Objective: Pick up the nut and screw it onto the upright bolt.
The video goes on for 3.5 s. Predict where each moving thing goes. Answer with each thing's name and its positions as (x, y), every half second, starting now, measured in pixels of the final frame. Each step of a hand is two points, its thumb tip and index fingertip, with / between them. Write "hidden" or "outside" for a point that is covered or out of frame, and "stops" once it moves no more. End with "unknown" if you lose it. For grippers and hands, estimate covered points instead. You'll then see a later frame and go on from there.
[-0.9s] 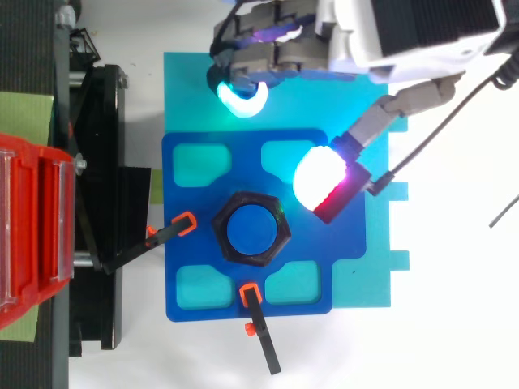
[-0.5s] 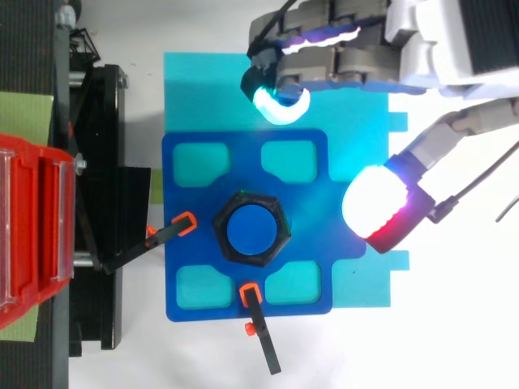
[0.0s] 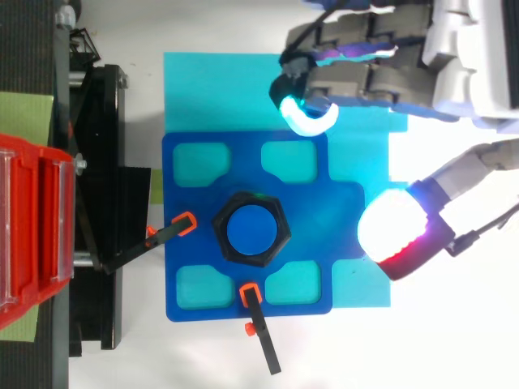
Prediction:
robot hand: (384, 233)/(309, 122) (405, 256)/(336, 126) (403, 250)/(325, 122) (401, 244)/(315, 119) (399, 239)/(306, 116) stops

